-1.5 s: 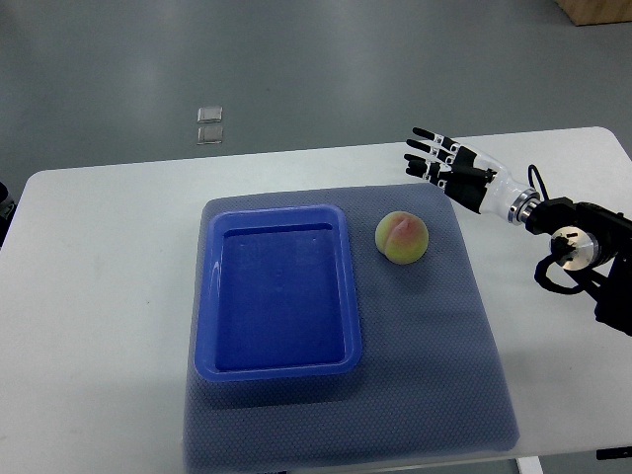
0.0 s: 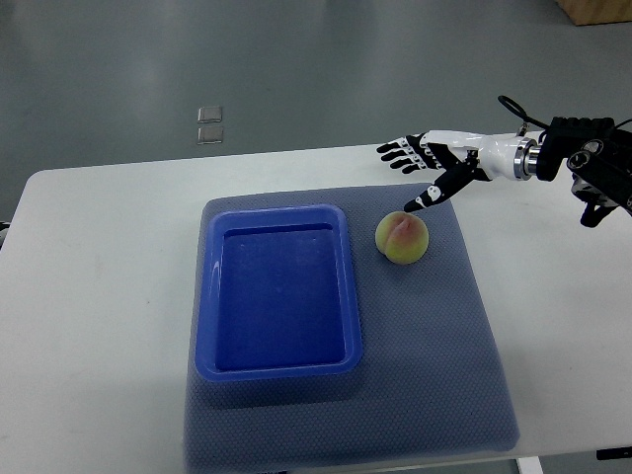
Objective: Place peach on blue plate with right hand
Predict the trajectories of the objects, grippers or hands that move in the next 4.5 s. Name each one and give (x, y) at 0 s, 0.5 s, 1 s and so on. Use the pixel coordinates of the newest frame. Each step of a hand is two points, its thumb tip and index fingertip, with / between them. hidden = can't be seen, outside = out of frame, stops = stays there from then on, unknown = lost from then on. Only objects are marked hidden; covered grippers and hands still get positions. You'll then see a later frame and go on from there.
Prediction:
yellow-red peach: (402, 238) (400, 238) (398, 239) (385, 241) (328, 253) (282, 267) (281, 276) stops
black and white robot hand: (406, 208)/(382, 158) (407, 226)/(379, 180) (409, 244)/(377, 202) (399, 261)/(362, 222) (344, 273)/(302, 235) (300, 287)/(254, 249) (301, 298)/(249, 256) (302, 292)/(239, 239) (309, 251)/(262, 194) (342, 175)/(333, 122)

